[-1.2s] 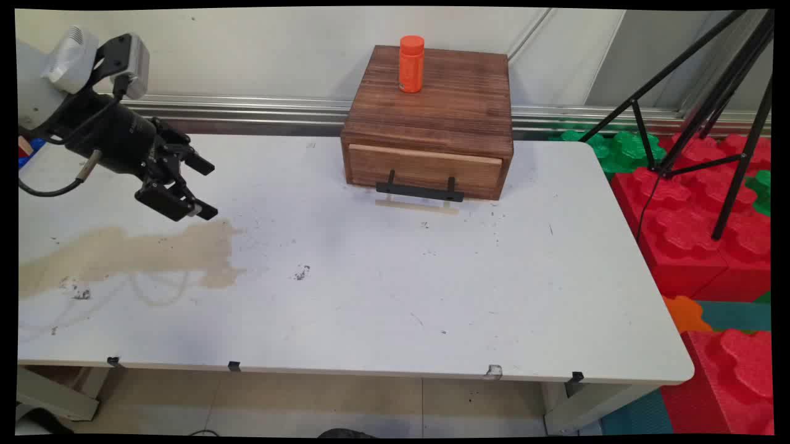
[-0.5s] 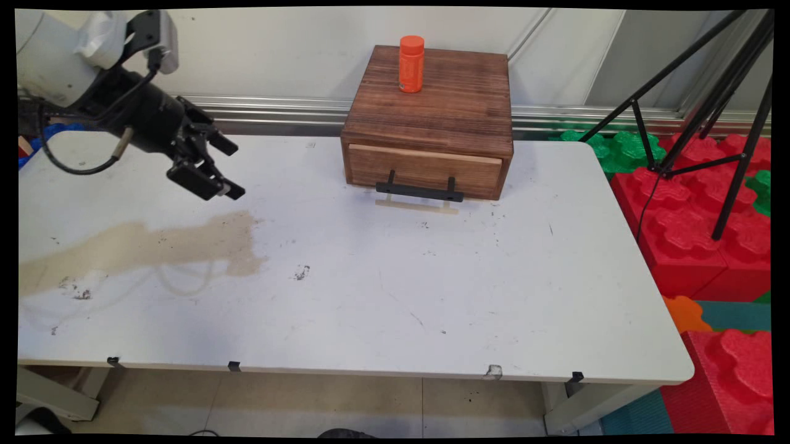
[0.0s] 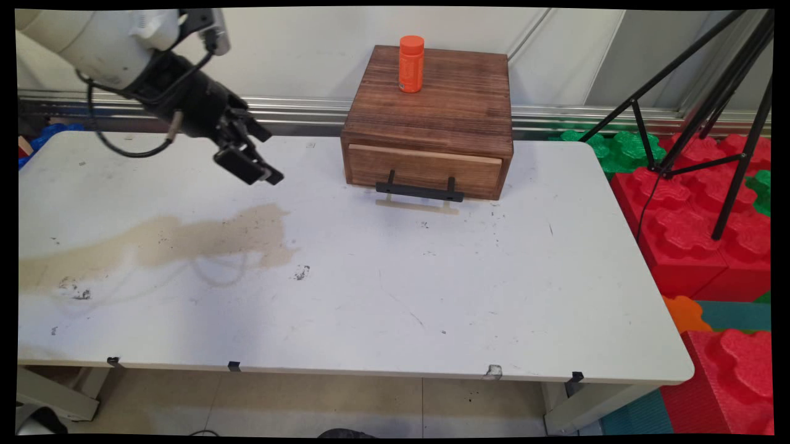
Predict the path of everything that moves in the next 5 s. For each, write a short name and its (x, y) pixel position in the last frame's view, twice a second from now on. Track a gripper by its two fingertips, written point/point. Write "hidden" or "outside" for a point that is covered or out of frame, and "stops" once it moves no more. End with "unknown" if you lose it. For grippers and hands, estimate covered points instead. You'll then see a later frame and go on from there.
wooden drawer with black handle: (428, 130) (428, 130) (428, 130) (428, 130) (428, 130) (428, 130) (428, 130) (428, 130) (428, 134) (426, 144) (425, 156)
black two-finger gripper: (280, 179)/(269, 136) (315, 171)/(299, 130) (355, 167)/(337, 126) (387, 172)/(370, 132) (405, 187)/(391, 148) (418, 201)/(406, 164) (425, 212)/(412, 174) (426, 222)/(413, 183) (424, 233)/(412, 193) (421, 247)/(409, 206) (415, 264)/(404, 221)

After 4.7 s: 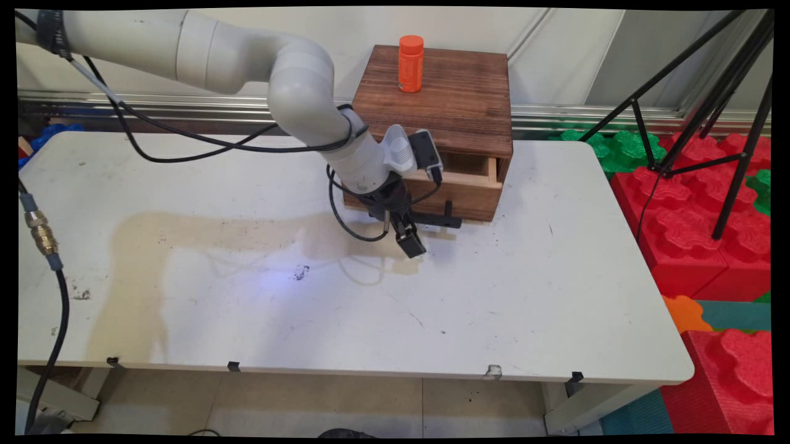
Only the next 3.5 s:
wooden drawer with black handle: (426, 149) (425, 161) (424, 173) (423, 185) (421, 199) (420, 212) (419, 220) (418, 223)
small blue box: hidden (417, 163) (415, 171) (414, 182) (412, 194) (410, 206) (408, 213) (406, 217)
orange and green toy: hidden hidden (459, 152) (459, 158) (458, 169) (457, 180) (457, 187) (457, 191)
black two-finger gripper: (418, 254)/(407, 212) (411, 273)/(401, 229) (404, 292)/(395, 246) (398, 311)/(390, 262) (392, 332)/(384, 282) (386, 352)/(378, 299) (381, 366)/(374, 311) (379, 374)/(372, 317)

